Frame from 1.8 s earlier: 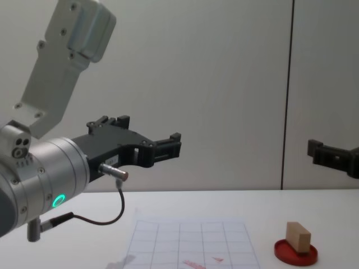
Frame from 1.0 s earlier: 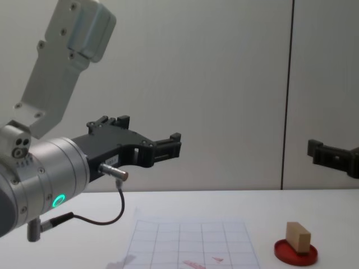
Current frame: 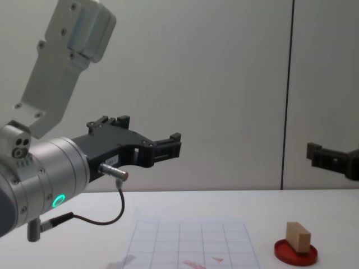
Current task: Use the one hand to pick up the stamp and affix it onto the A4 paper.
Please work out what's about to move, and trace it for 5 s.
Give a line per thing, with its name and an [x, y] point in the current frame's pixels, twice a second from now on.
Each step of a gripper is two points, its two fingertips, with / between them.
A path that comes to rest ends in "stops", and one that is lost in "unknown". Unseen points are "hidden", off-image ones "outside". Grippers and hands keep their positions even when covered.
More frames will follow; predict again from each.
wooden block stamp: [298, 237] [298, 237] [298, 237] [298, 237] [298, 237] [298, 237] [298, 237] [300, 237] [303, 238] [304, 239] [305, 241]
round red ink pad: [296, 252] [296, 252] [296, 252] [296, 252] [296, 252] [296, 252] [296, 252] [297, 252] [302, 253] stops
robot's right gripper: [308, 149]/[358, 141] [303, 179]/[354, 172] [294, 207]/[343, 199] [282, 214]/[330, 207] [279, 225]/[327, 221] [276, 232]/[324, 230] [274, 232]/[321, 230] [281, 232]/[311, 231] [291, 231]/[302, 231] [291, 231]/[302, 231] [294, 238]/[305, 238]

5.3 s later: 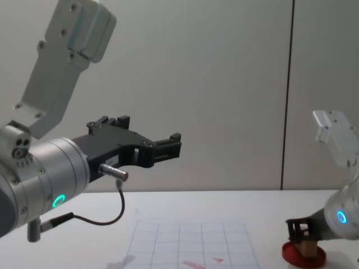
wooden block stamp: [305, 242] [288, 206] [258, 182] [234, 184] [225, 198] [220, 215] [218, 225] [218, 230] [219, 230] [219, 228] [229, 215]
robot's right gripper: [293, 236]/[304, 236] [277, 198]/[288, 198] [246, 175]/[256, 175] [224, 177]/[233, 176] [215, 193]/[225, 193] [210, 209]/[219, 208] [207, 220]/[217, 219] [208, 227]/[218, 226] [208, 228]/[218, 227] [209, 223]/[219, 222] [205, 194]/[214, 194]

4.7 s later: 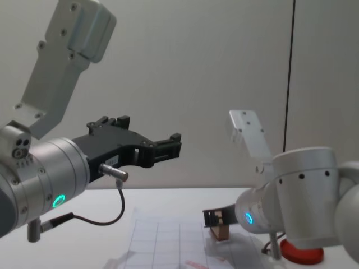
wooden block stamp: [219, 227] [235, 208] [250, 189] [275, 194] [307, 215] [313, 224] [312, 228] [310, 233] [311, 239] [311, 243] [311, 243]
robot's right gripper: [208, 218]/[218, 217] [204, 175]/[214, 175] [227, 164]/[237, 164] [275, 193]/[285, 192] [297, 208]/[308, 207] [308, 226]/[319, 225] [303, 228]/[314, 227] [298, 228]/[308, 226] [289, 230]/[311, 226] [277, 229]/[320, 222] [264, 200]/[308, 196]

